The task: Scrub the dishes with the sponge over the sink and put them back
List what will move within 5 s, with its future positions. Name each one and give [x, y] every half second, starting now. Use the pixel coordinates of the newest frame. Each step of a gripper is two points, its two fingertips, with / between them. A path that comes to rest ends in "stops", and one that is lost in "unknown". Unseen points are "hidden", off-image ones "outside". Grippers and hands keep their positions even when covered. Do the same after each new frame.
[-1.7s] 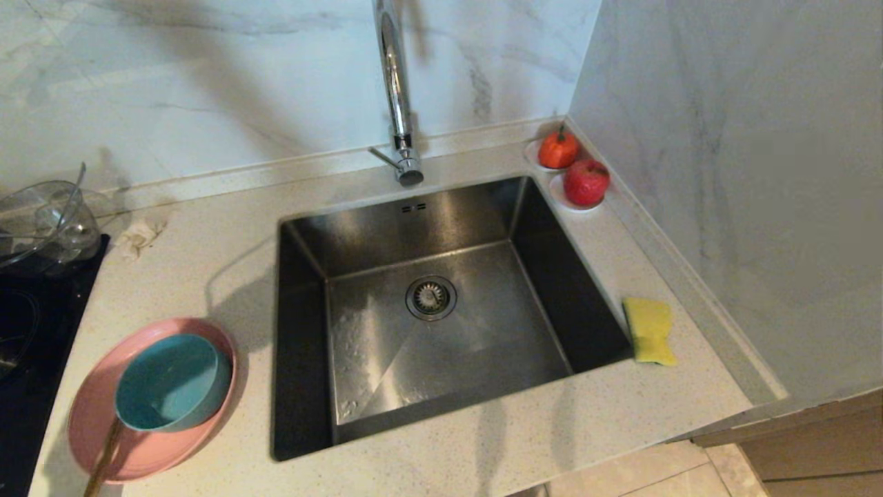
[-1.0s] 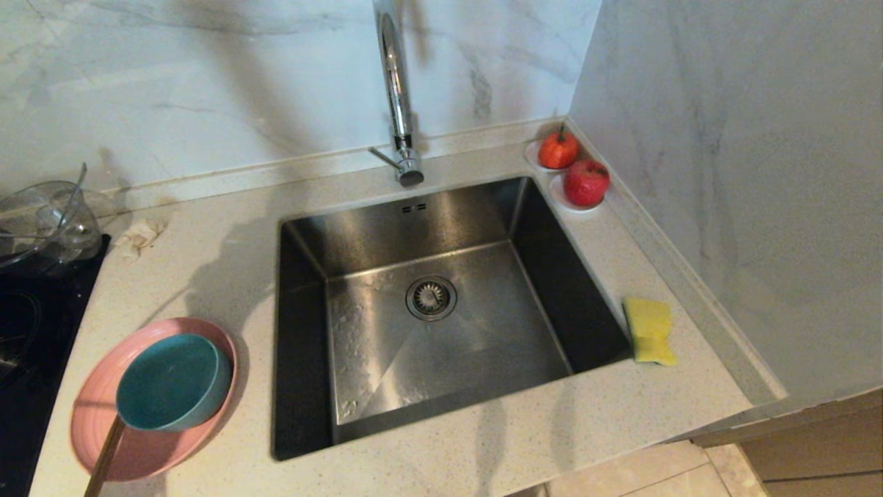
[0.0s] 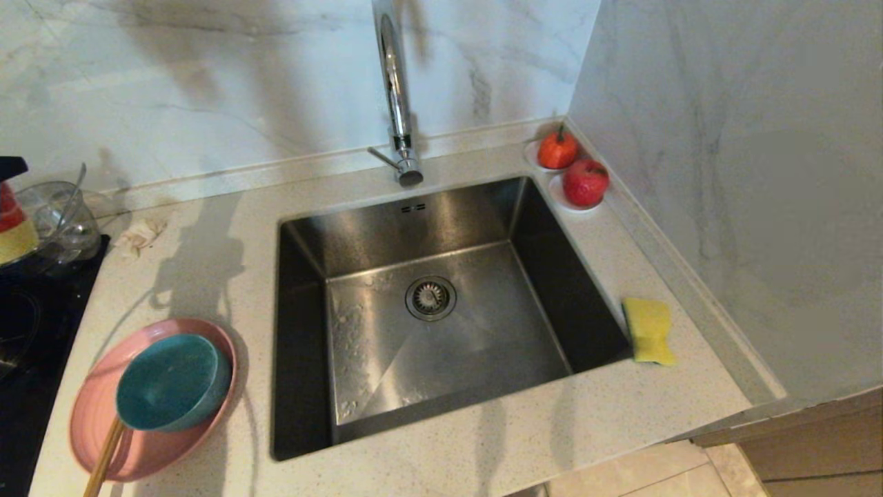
yellow and orange dish soap bottle: [3, 207] [35, 167] [71, 162] [110, 174] [128, 177] [131, 174] [135, 174] [133, 174] stops
robot's left gripper: outside/[21, 164] [41, 178]/[86, 167] [96, 196]/[135, 185] [127, 210]/[161, 198] [137, 205]/[169, 194] [138, 196]/[168, 184] [145, 201]/[174, 189] [145, 198]/[174, 186] [130, 201]/[175, 181] [90, 167]/[152, 141] outside/[62, 26]

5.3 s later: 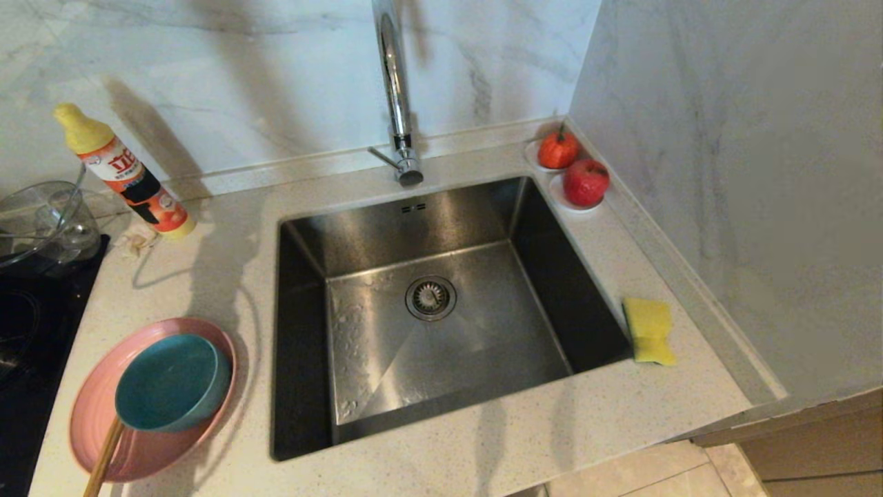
robot's left gripper: outside [50, 21]/[52, 20] [225, 122]/[225, 122] [297, 137]/[298, 137] [327, 147]/[327, 146] [353, 148]/[353, 147] [366, 159]/[367, 158] [370, 164]/[370, 163] [365, 155]/[365, 155] [369, 150]/[369, 149] [379, 146]/[379, 145]

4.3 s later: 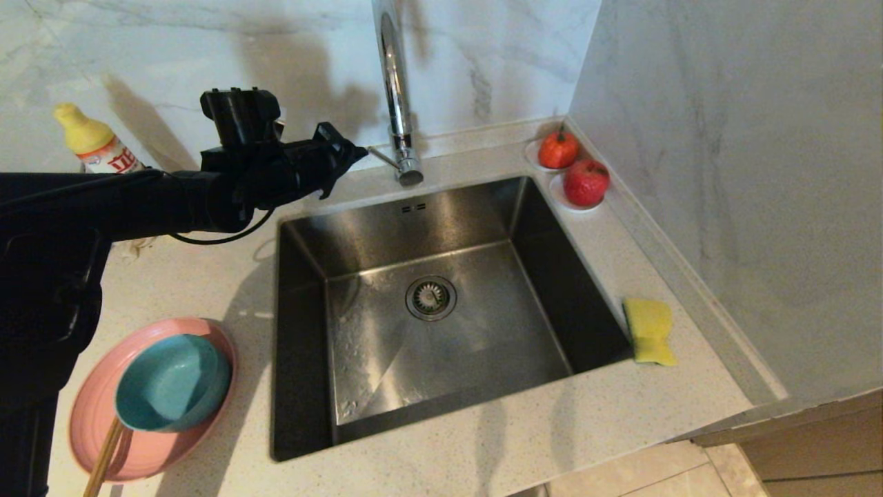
robot's left gripper: [365, 152]/[365, 151] [377, 145]/[377, 145] [375, 147]/[376, 147] [374, 140]/[375, 140] [376, 139]/[377, 139] [383, 134]/[383, 133] [392, 135]/[392, 134] [393, 142]/[393, 142] [390, 148]/[391, 148] [391, 156]/[392, 155] [392, 148]/[393, 147]

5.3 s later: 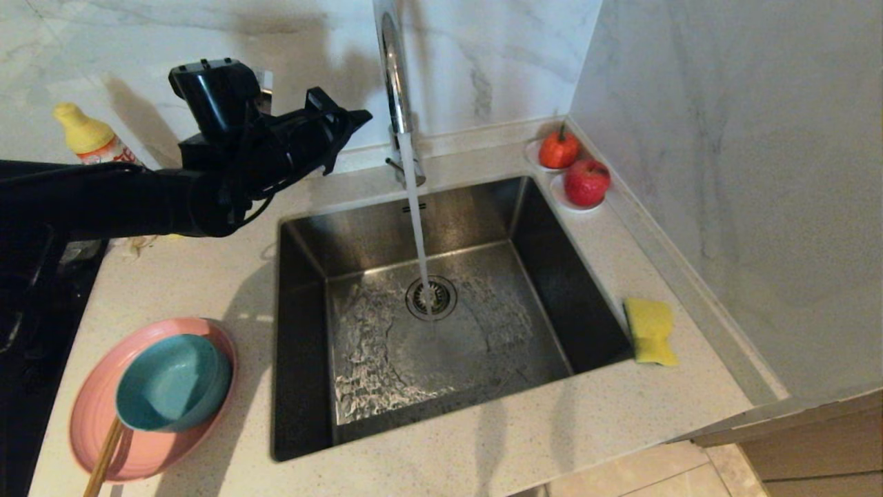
robot's left gripper: [370, 116]/[370, 116] [308, 80]/[308, 80] [154, 52]/[155, 51] outside outside outside outside outside outside outside outside

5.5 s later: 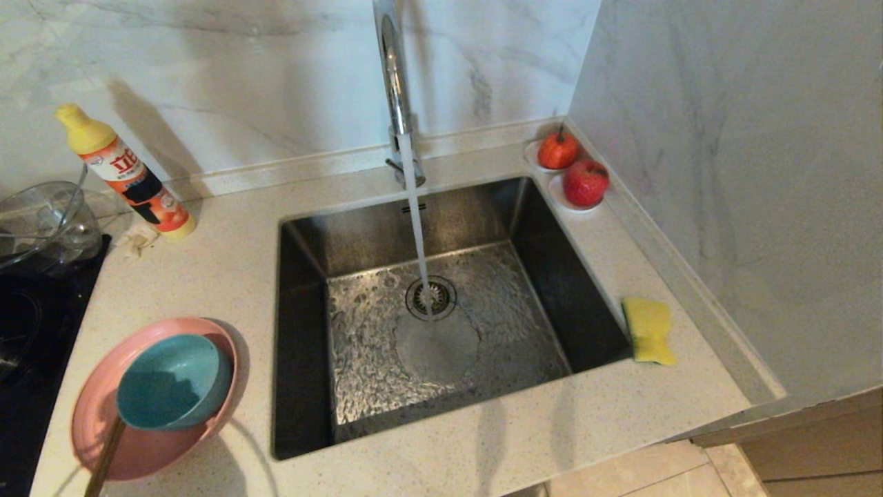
pair of wooden chopsticks: [108, 449] [108, 449] [108, 449] [108, 449] [108, 449] [108, 449] [108, 449] [88, 442] [65, 435] [42, 427] hidden
robot's left gripper: outside outside outside outside outside outside outside outside outside outside [1, 496]/[11, 491]

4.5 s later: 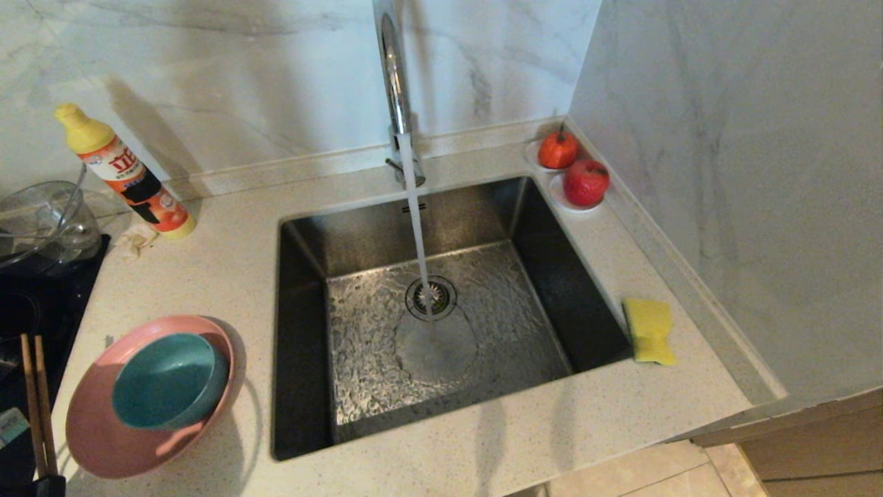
pair of wooden chopsticks: [40, 427] hidden hidden [97, 154] [287, 197] [361, 246] [396, 267] [401, 266] [411, 257] [414, 248] [412, 240]
robot's left gripper: outside outside/[3, 483] outside [171, 258]/[178, 256] [298, 292]/[304, 293] [350, 337]/[355, 339] [385, 352]/[390, 354] [398, 339]/[403, 340] [409, 337]/[414, 338] [417, 319]/[423, 320] [426, 304]/[431, 305]

